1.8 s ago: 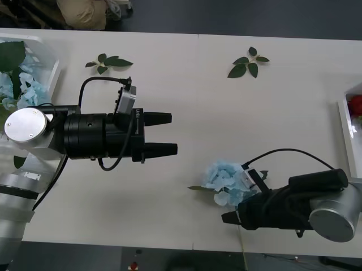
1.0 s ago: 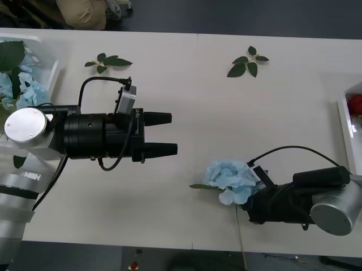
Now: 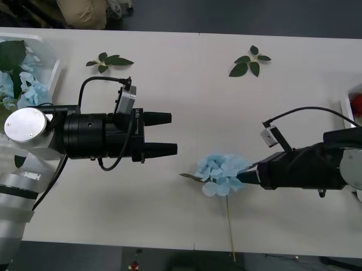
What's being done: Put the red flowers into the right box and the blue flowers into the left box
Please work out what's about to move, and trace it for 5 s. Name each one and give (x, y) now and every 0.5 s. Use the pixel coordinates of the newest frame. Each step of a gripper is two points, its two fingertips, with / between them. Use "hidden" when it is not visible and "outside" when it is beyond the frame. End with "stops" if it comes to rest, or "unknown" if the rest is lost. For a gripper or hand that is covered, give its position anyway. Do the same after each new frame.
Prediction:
blue hydrangea flower: (223, 177) (224, 177) (224, 177) (224, 177) (222, 177) (219, 176) (214, 181) (244, 140) (260, 99) (251, 61) (255, 54)
robot's left gripper: (176, 147)/(172, 119) (176, 147)/(172, 119) (176, 147)/(172, 119) (176, 147)/(172, 119) (176, 147)/(172, 119) (176, 147)/(172, 119) (176, 147)/(172, 119) (176, 147)/(172, 119) (176, 147)/(172, 119) (161, 149)/(157, 124) (199, 144)/(190, 122)
robot's right gripper: (239, 177)/(258, 166) (253, 198)/(271, 186) (257, 224)/(272, 205) (225, 224)/(241, 204) (212, 211)/(227, 192) (217, 195)/(223, 187) (223, 190)/(223, 190) (231, 161)/(232, 161) (253, 117)/(253, 117) (238, 83)/(238, 83) (240, 77)/(240, 77)

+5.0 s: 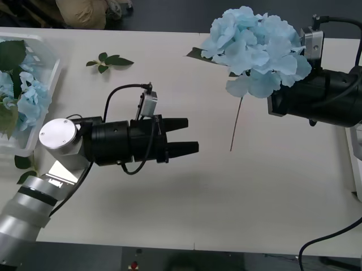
blue hydrangea flower: (255, 54) (253, 55) (252, 56) (248, 53) (167, 62) hidden hidden (7, 123) (6, 122) (5, 117) (5, 117)
robot's left gripper: (199, 144)/(190, 122) (241, 123)/(224, 102) (237, 115)/(234, 111) (235, 113)/(235, 113) (175, 123)/(175, 123) outside outside outside (135, 139)/(132, 118) (166, 160)/(166, 130) (162, 165)/(163, 134)
robot's right gripper: (240, 77)/(240, 77) (237, 79)/(237, 79) (237, 79)/(237, 79) (237, 81)/(238, 74) (238, 86)/(242, 64) (250, 96)/(256, 72) (263, 129)/(264, 100) (268, 146)/(264, 113) (238, 161)/(234, 129) (227, 164)/(223, 131) (227, 164)/(223, 131)

